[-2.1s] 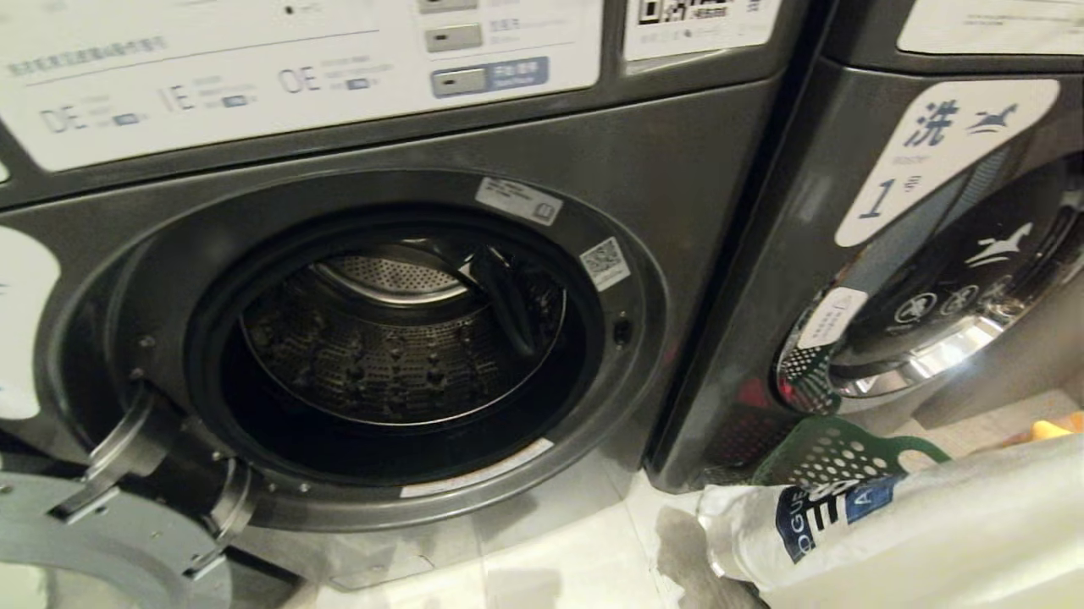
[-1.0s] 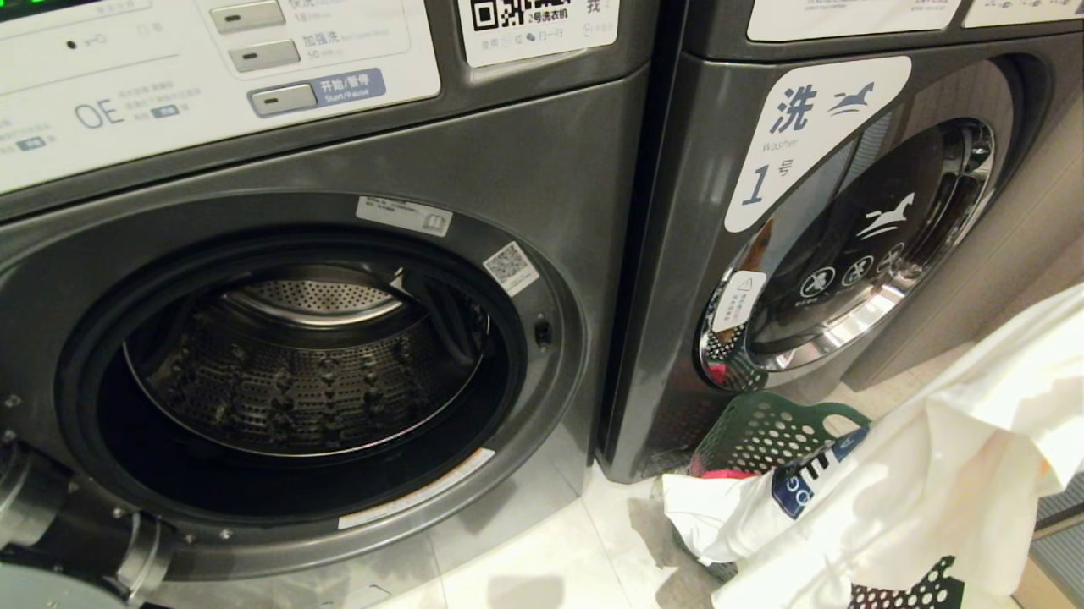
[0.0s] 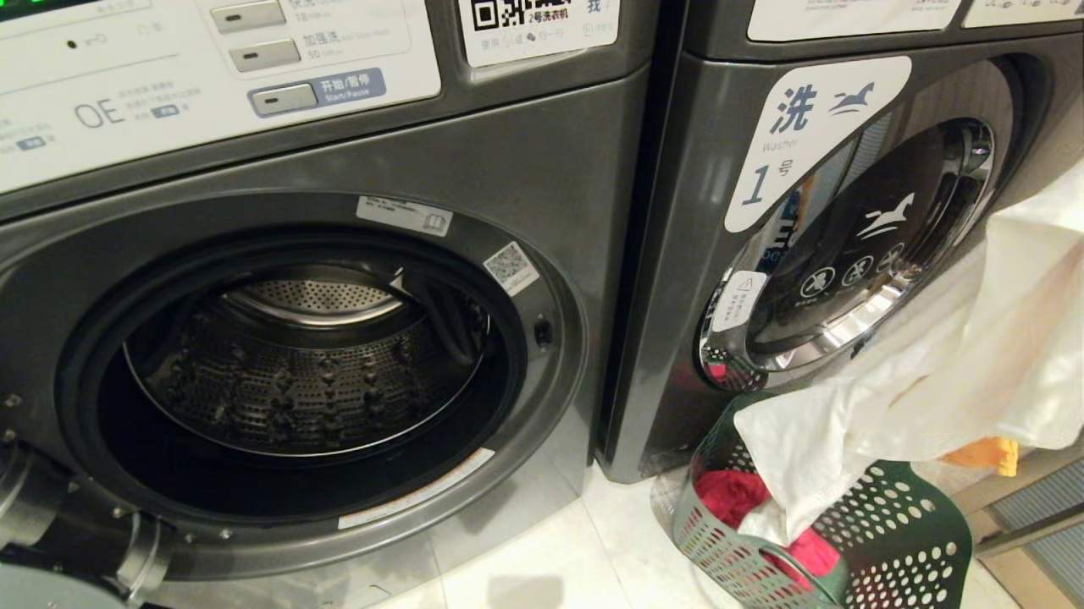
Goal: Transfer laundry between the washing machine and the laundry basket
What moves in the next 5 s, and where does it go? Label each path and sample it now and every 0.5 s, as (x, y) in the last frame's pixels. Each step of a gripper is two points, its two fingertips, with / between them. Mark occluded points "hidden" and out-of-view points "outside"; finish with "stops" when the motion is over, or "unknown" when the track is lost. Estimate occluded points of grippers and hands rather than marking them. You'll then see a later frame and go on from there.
white T-shirt with blue print: (932, 372) (874, 396) (816, 420) (733, 478) (727, 482) (727, 482) (727, 482) (727, 482) (727, 482) (726, 483) (721, 497)
yellow garment: (986, 443) (956, 426) (927, 408) (791, 495) (781, 502) (781, 502) (781, 502) (781, 502) (781, 502) (781, 503) (777, 517)
right gripper: outside outside (918, 318)/(957, 364) (912, 312)/(949, 351) (941, 394)/(951, 414) outside outside outside outside outside outside

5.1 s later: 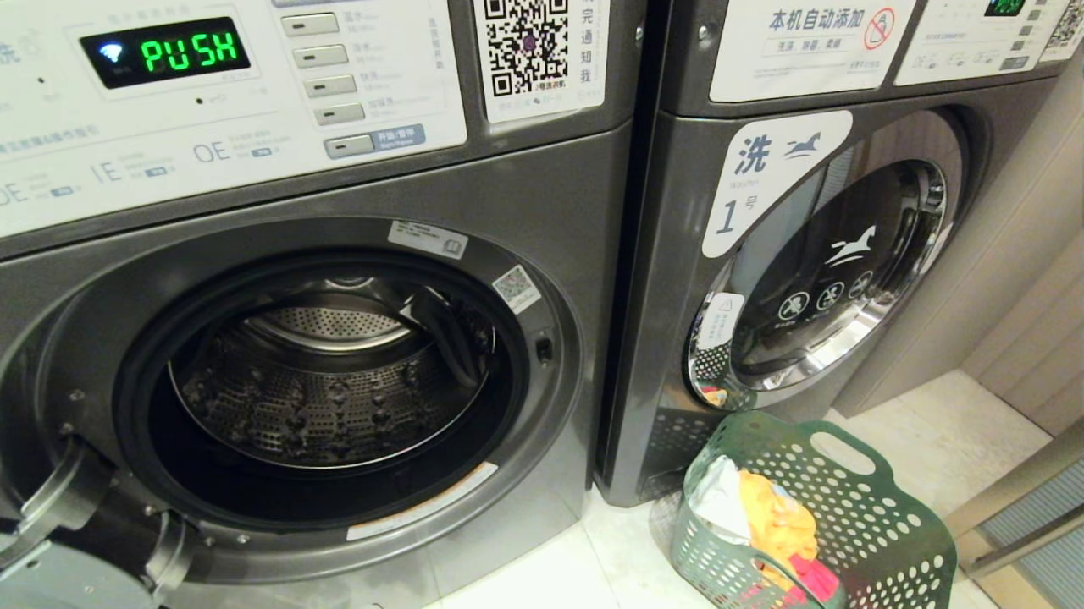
white T-shirt with blue print: (720, 501) (718, 520) (732, 535) (765, 554) (835, 583) (872, 599) stops
yellow garment: (776, 521) (773, 545) (787, 560) (818, 576) (878, 595) (910, 606) stops
round washing machine door: (51, 587) (51, 576) (56, 567) (73, 553) (114, 529) (135, 516) stops

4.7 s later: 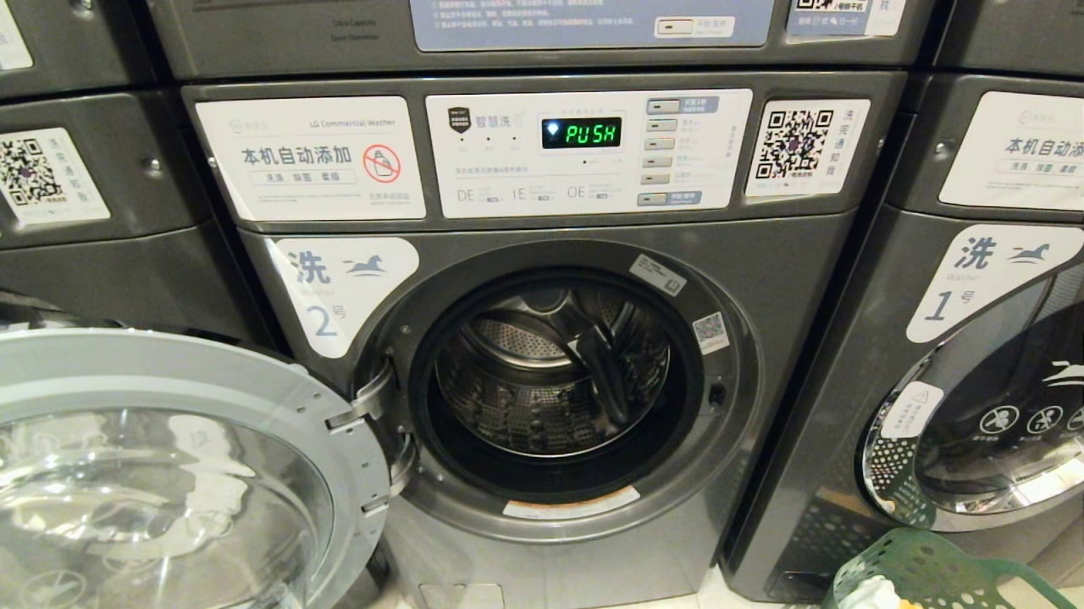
white T-shirt with blue print: (872, 599) (872, 599) (872, 599) (872, 599) (872, 599) (856, 578) (833, 535) (820, 511) stops
yellow garment: (910, 606) (910, 606) (910, 606) (910, 606) (910, 606) (898, 595) (880, 566) (871, 550) stops
round washing machine door: (135, 516) (135, 516) (135, 516) (135, 516) (135, 516) (155, 484) (186, 435) (203, 408) stops

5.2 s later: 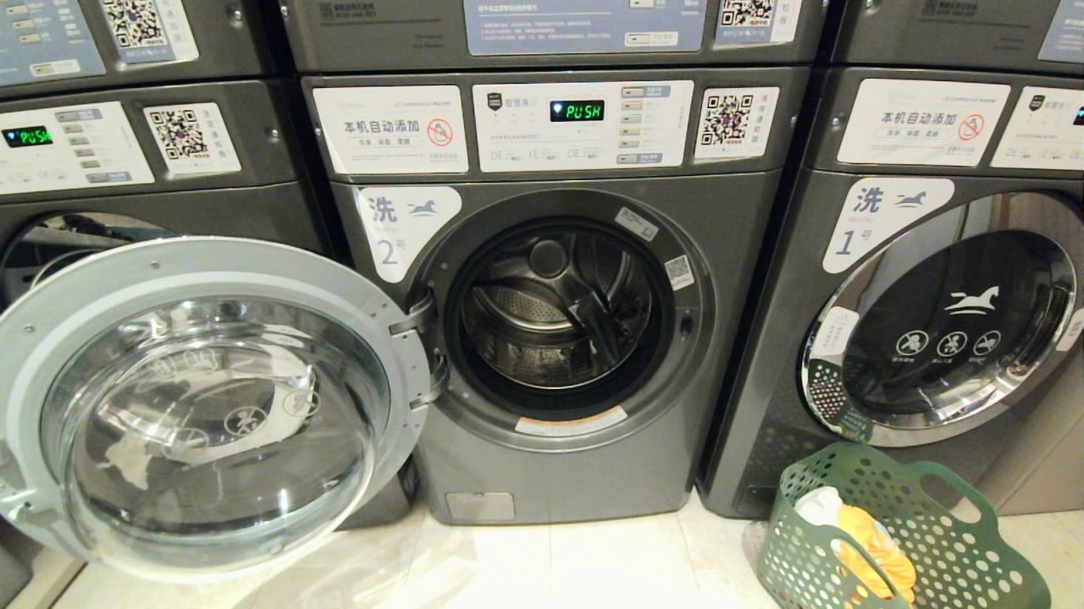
round washing machine door: (203, 408) (203, 408) (203, 408) (203, 408) (203, 408) (203, 408) (203, 432) (275, 460) (400, 410) (535, 342) (562, 321)
left gripper: outside outside outside outside outside (149, 250)/(142, 261) (169, 255)/(163, 265) (253, 262)/(246, 274) (390, 264)/(384, 275) (538, 264)/(534, 274) (620, 257)/(616, 267)

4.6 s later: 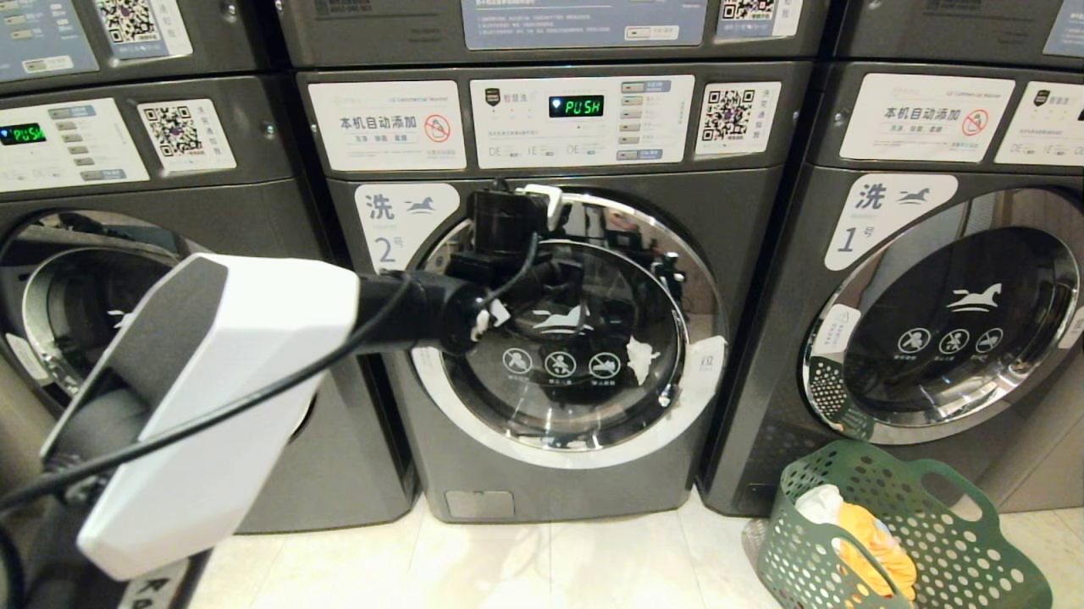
left gripper: (567, 264)/(564, 274) (611, 254)/(608, 264) (571, 242)/(568, 253) (558, 266)/(555, 276) (532, 269)/(528, 279) (520, 269)/(516, 279) (517, 269)/(513, 279) (523, 266)/(520, 276) (542, 261)/(539, 271) stops
right gripper: outside outside outside outside outside outside outside (998, 374)/(999, 384) (783, 398)/(784, 406) (723, 375)/(724, 383) (705, 362)/(705, 370)

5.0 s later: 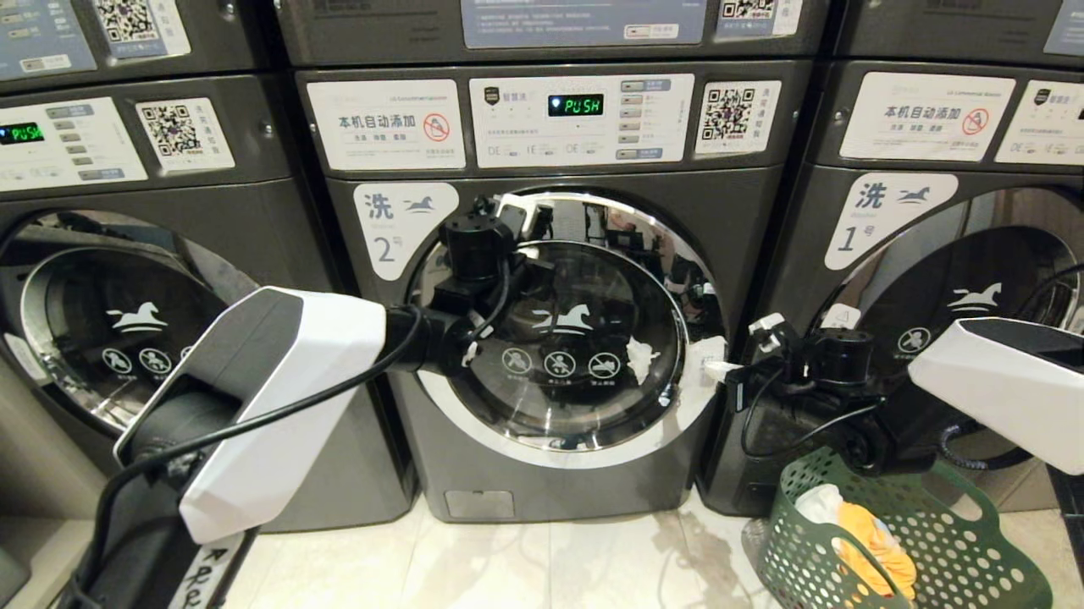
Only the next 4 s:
left gripper: (544, 269)/(540, 279) (550, 246)/(547, 256) (522, 149)/(517, 161) (359, 177)/(355, 189) (220, 333)/(219, 345) (144, 604)/(135, 607) outside outside outside
right gripper: (705, 362)/(705, 370) (684, 335)/(684, 343) (677, 330)/(677, 338) (722, 388)/(721, 397) (803, 465)/(801, 475) outside outside outside outside

